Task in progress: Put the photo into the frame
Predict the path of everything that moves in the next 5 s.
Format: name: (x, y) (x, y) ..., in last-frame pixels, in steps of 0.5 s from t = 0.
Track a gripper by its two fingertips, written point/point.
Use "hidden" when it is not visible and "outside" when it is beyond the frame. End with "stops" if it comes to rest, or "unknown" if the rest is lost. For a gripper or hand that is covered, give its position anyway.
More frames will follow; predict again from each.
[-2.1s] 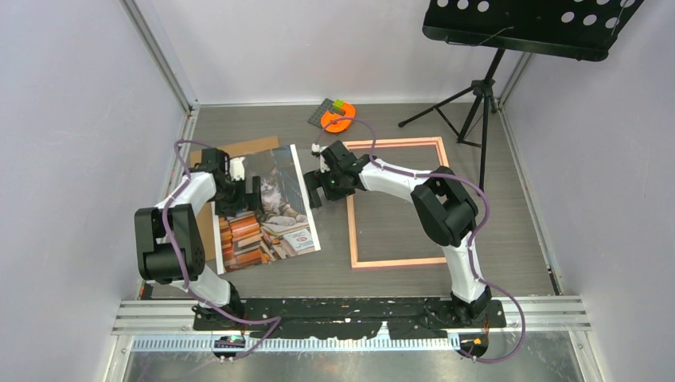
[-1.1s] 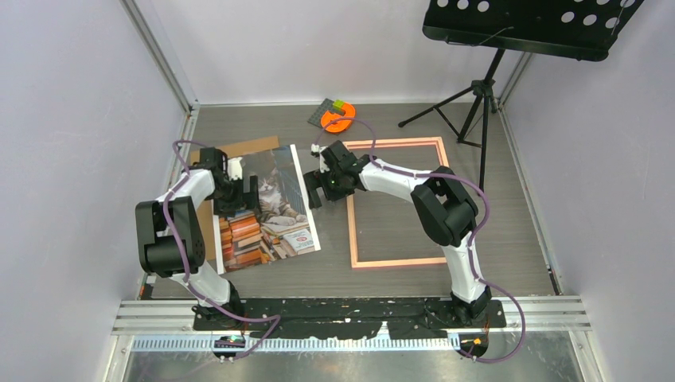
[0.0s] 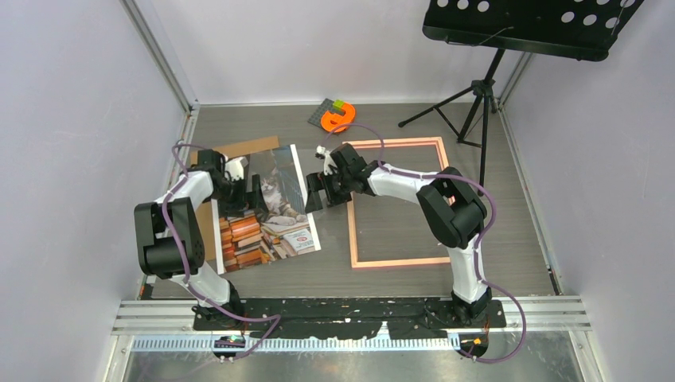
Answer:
robot's left gripper: (245, 216)/(268, 211) (245, 216)/(267, 211) (241, 217)/(264, 212) (242, 217)/(265, 212) (245, 217)/(266, 212) (252, 217)/(270, 210) (230, 222)/(254, 217) (232, 224)/(255, 219) (239, 223)/(261, 217) stops
robot's right gripper: (307, 211)/(327, 205) (313, 209)/(335, 203) (324, 207)/(348, 199) (319, 212)/(342, 203) (317, 213)/(340, 205) (314, 215)/(336, 207) (317, 214)/(340, 206) (317, 214)/(339, 206) (314, 215)/(337, 208) (315, 210)/(337, 208) (307, 211)/(326, 212)

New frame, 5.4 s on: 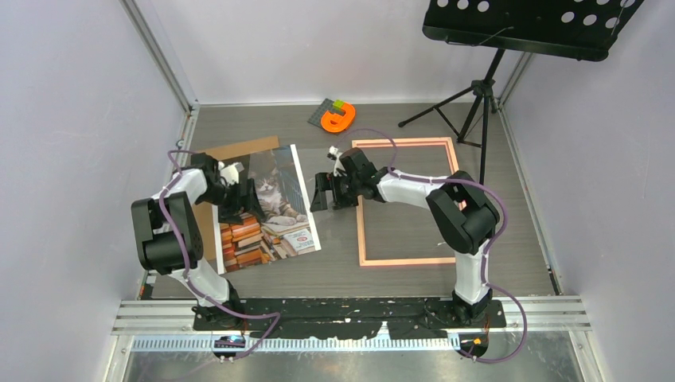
robot's left gripper: (243, 223)/(264, 216) (235, 221)/(259, 215) (235, 220)/(259, 214) (241, 219)/(264, 212) (235, 222)/(258, 214) (226, 227)/(251, 219) (226, 227)/(251, 219) (233, 225)/(254, 218) (240, 223)/(258, 215) (250, 221)/(266, 213) (228, 224)/(252, 217)
robot's right gripper: (313, 209)/(334, 207) (322, 196)/(346, 191) (323, 189)/(346, 184) (315, 186)/(336, 184) (309, 185)/(329, 185) (302, 191)/(321, 190) (309, 195)/(330, 191) (307, 197)/(327, 193) stops

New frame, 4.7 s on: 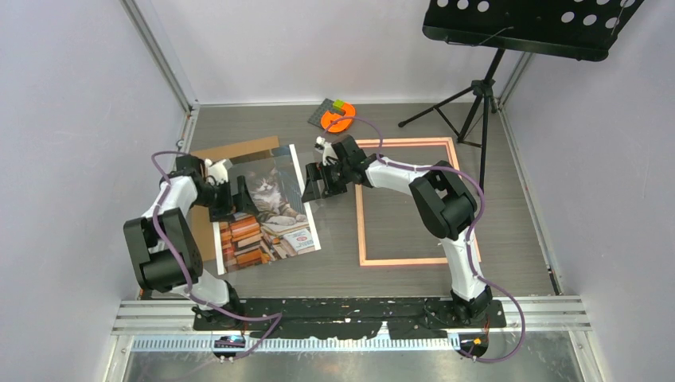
robot's left gripper: (236, 219)/(258, 212) (226, 228)/(251, 220) (225, 228)/(249, 220) (232, 225)/(253, 216) (249, 220)/(265, 212) (243, 220)/(262, 212) (226, 226)/(250, 221) stops

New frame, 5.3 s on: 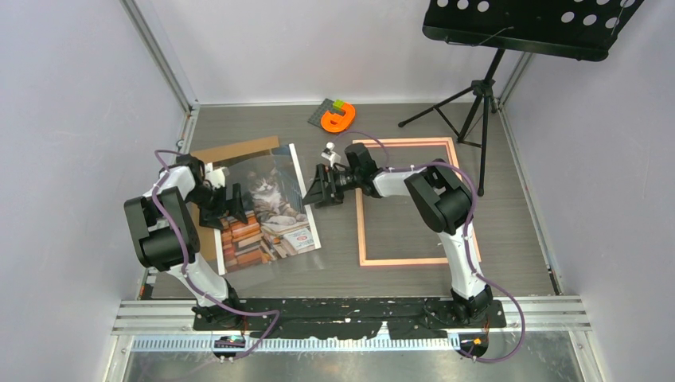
clear plastic sheet: (270, 217) (270, 217) (270, 217) (270, 216) (270, 216) (270, 216) (271, 216) (273, 216) (275, 215) (276, 215) (284, 209)
robot's right gripper: (302, 204)/(314, 207) (303, 203)/(313, 209) (304, 197)/(312, 205) (304, 194)/(309, 201) (306, 201)/(314, 208) (303, 205)/(313, 211) (301, 196)/(308, 203) (300, 190)/(304, 197) (296, 192)/(298, 198) (300, 203)/(308, 206) (305, 201)/(306, 202)

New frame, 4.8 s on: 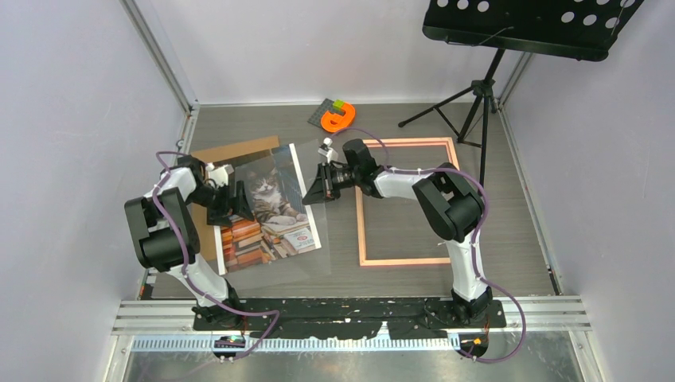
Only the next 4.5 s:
light wooden picture frame: (410, 201) (410, 201) (410, 201) (410, 201) (410, 201) (410, 201) (410, 201) (407, 203) (405, 205) (395, 208)
clear plastic sheet: (277, 214) (299, 198) (321, 181) (368, 180) (408, 186) (420, 195) (425, 198) (425, 200) stops
robot's left gripper: (233, 225)/(254, 218) (229, 207)/(252, 202) (239, 186)/(261, 186) (266, 170)/(290, 175) (309, 167)/(334, 172) (330, 177)/(355, 180) (345, 190)/(363, 192) (351, 197)/(364, 199) (357, 202)/(361, 202) (338, 203)/(342, 203)
robot's right gripper: (303, 203)/(304, 203) (315, 186)/(315, 187) (345, 176)/(345, 176) (393, 173)/(393, 173) (439, 184)/(439, 184) (454, 192)/(454, 193) (461, 197)/(461, 198) (461, 198)/(461, 198) (459, 199)/(459, 199) (452, 198)/(452, 199)

